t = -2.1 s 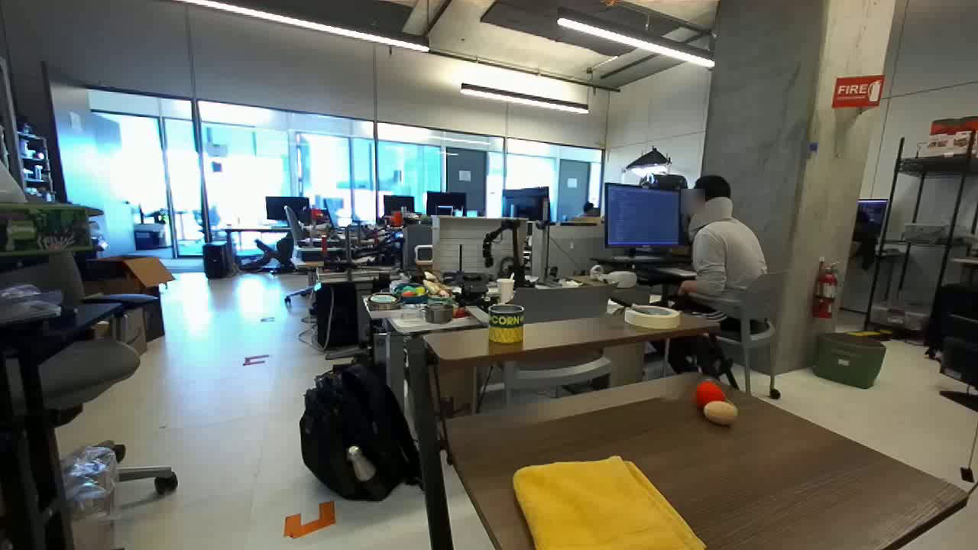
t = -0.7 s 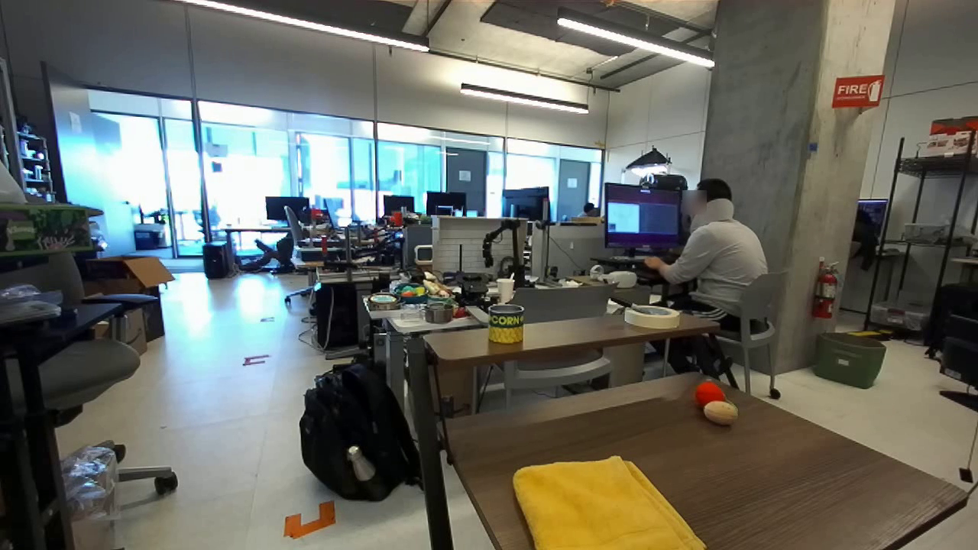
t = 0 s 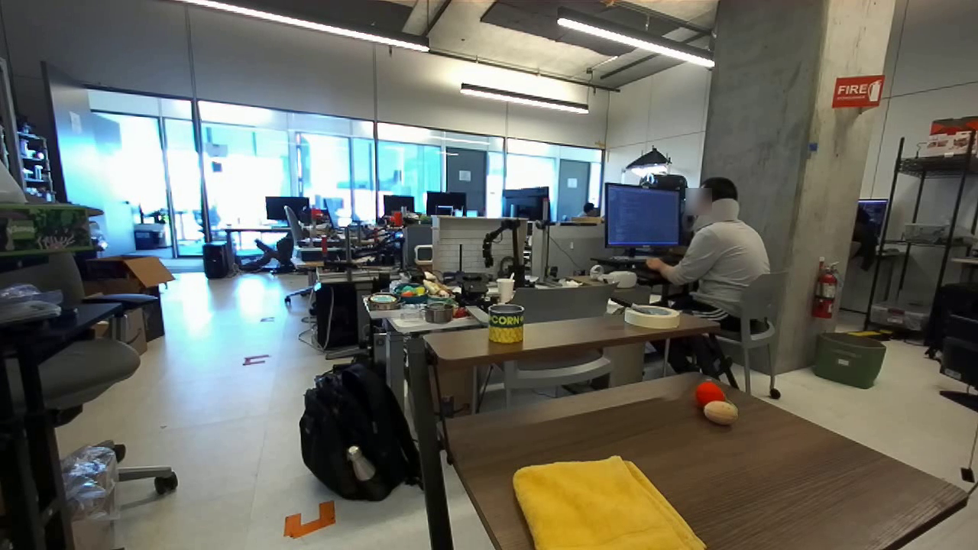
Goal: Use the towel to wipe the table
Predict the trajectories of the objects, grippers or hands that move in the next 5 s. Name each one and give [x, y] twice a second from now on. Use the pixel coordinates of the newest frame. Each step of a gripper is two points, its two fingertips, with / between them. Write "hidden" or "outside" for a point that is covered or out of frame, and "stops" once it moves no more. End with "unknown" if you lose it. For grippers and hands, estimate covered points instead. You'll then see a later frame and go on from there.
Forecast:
gripper: outside outside outside outside/[884, 520] [935, 495]/[847, 486] [852, 462]/[784, 430] [819, 450]/[761, 411] [731, 404]/[702, 356] [720, 411]/[691, 362] [707, 421]/[687, 386] [686, 480]/[687, 495]

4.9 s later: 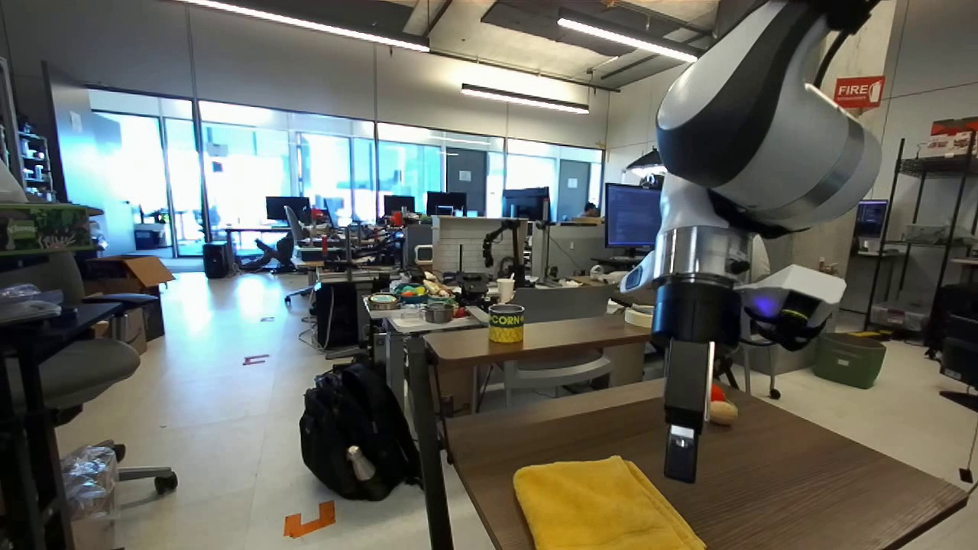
yellow towel: [605, 516] [605, 516] [605, 516] [605, 516] [605, 516] [605, 516] [605, 516] [605, 516] [593, 509] [616, 485] [613, 480]
gripper: [684, 475]/[682, 482] [681, 472]/[695, 511] [679, 471]/[694, 511] [679, 471]/[694, 510] [671, 464]/[665, 506] [681, 482]/[645, 526] [667, 502]/[630, 546] [639, 510]/[591, 548] [600, 525]/outside [625, 507]/[567, 519] [618, 498]/[561, 508]

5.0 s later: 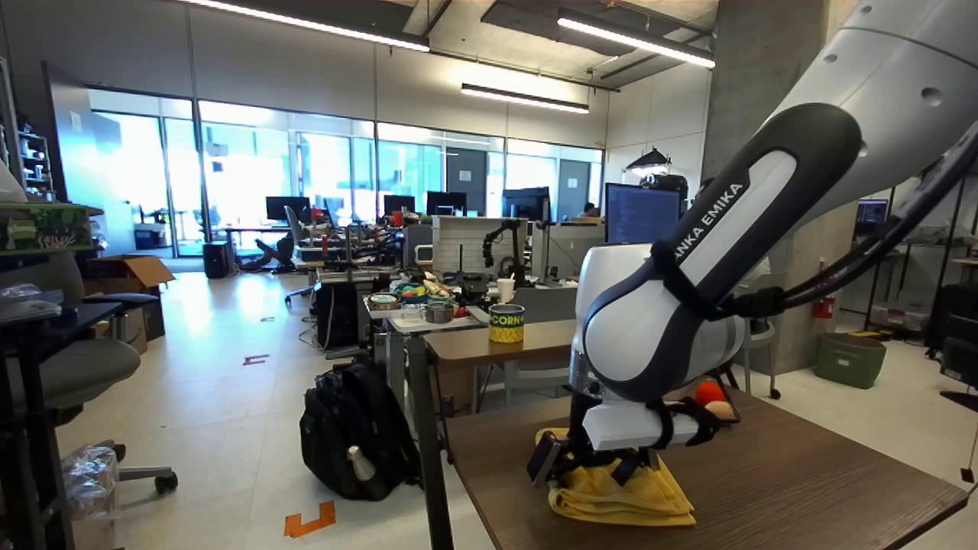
yellow towel: [613, 480] [630, 441] [609, 448] [608, 471] [684, 469] [726, 471] [722, 509] [750, 515] [791, 485] [727, 514] [685, 533]
gripper: [618, 498]/[561, 508] [633, 452]/[580, 453] [605, 460]/[551, 461] [603, 498]/[547, 516] [705, 474]/[655, 497] [735, 478]/[692, 508] outside [768, 529]/outside [822, 484]/[780, 517] [748, 529]/outside outside

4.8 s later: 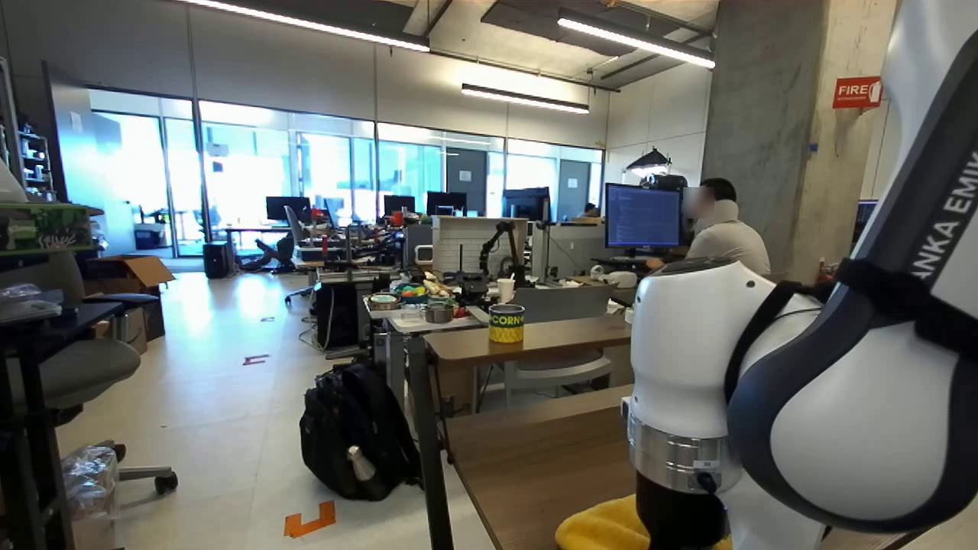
yellow towel: [660, 548] [723, 508] [812, 482] [772, 504] [712, 534] [680, 548] [680, 544] [680, 539] [666, 464] [621, 457] [603, 468]
gripper: outside [732, 527]/outside [822, 485]/[773, 512] [811, 503]/[767, 534] outside outside outside outside [675, 490]/[672, 490] [616, 475]/[616, 475] [590, 498]/[567, 502]

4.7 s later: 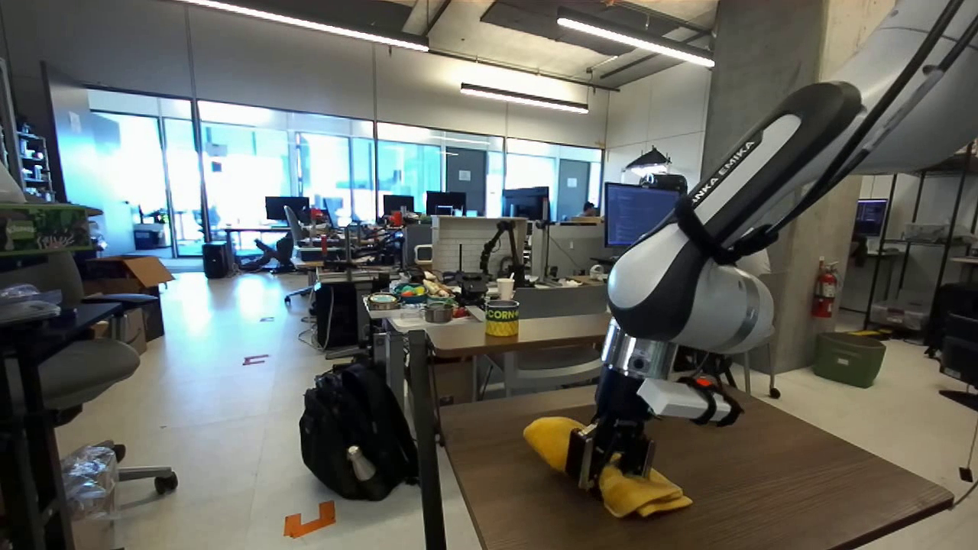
beige toy potato: hidden hidden hidden [711, 409] [711, 409] [710, 409] [706, 407] [706, 406] [701, 405] [683, 406] [664, 402]
gripper: [601, 503]/[597, 503] [598, 477]/[568, 480] [670, 402]/[628, 412] [737, 427]/[688, 435] [740, 415]/[687, 410] [728, 417]/[675, 406] [717, 422]/[669, 411] [723, 408]/[673, 395] [711, 416]/[682, 408] [688, 416]/[675, 413] [670, 408]/[657, 406]

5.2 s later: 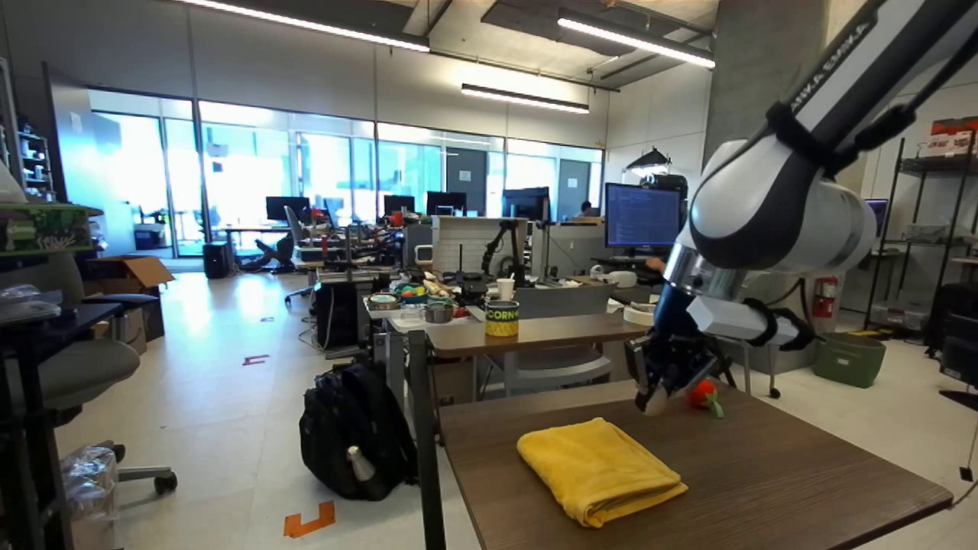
beige toy potato: [659, 399] hidden hidden hidden [601, 539] [595, 539] stops
gripper: [654, 409]/[642, 408] [568, 498]/[553, 504] outside outside [612, 510]/[571, 546] [650, 386]/[601, 396] [700, 371]/[650, 372] [725, 390]/[673, 383] [721, 393]/[670, 387] [734, 362]/[685, 359] [722, 402]/[677, 397]

